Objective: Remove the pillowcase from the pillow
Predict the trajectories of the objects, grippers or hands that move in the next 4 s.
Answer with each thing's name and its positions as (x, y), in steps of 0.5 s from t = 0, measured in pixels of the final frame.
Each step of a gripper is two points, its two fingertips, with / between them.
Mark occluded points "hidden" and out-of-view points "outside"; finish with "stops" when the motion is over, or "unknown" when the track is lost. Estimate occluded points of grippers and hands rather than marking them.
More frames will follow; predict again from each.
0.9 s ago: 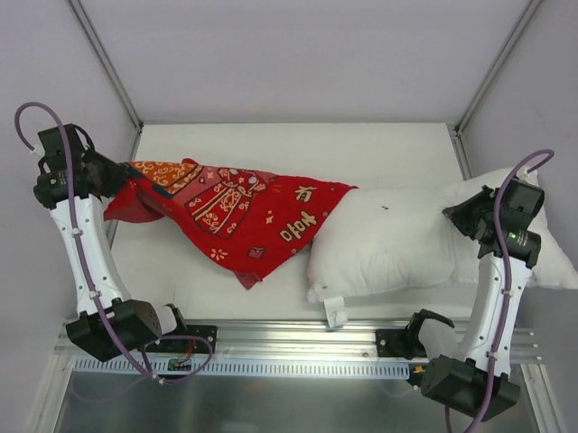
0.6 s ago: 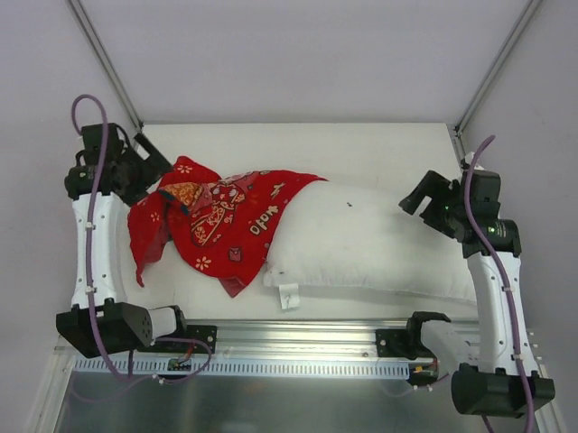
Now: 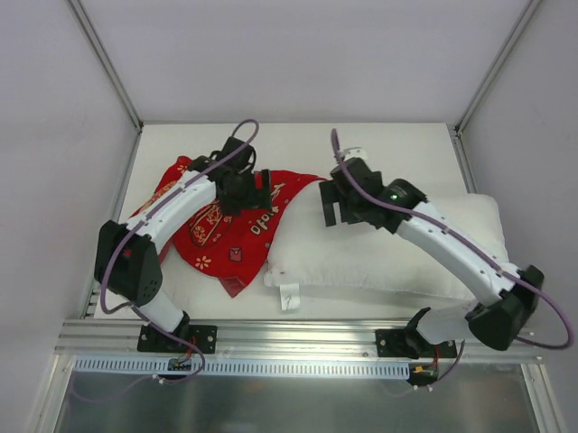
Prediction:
red patterned pillowcase: (218, 221) (218, 220) (220, 220) (221, 221) (221, 220) (203, 214) (183, 210) stops
white pillow: (387, 242) (393, 241) (413, 242) (426, 244) (426, 244) (420, 235) (404, 222) (387, 215) (387, 215)
robot's left gripper: (240, 213)/(270, 209) (265, 226)/(266, 225) (210, 174)/(211, 174) (249, 215)/(278, 214) (260, 230)/(262, 230) (186, 182)/(187, 182) (155, 183)/(175, 166) (172, 193)/(200, 175) (186, 192)/(218, 181)
robot's right gripper: (333, 214)/(367, 207) (338, 223)/(338, 223) (386, 218)/(386, 218) (382, 220)/(382, 220) (381, 221)/(381, 221) (385, 220)/(385, 220) (377, 172)/(377, 172) (337, 161)/(368, 162) (396, 192)/(434, 198)

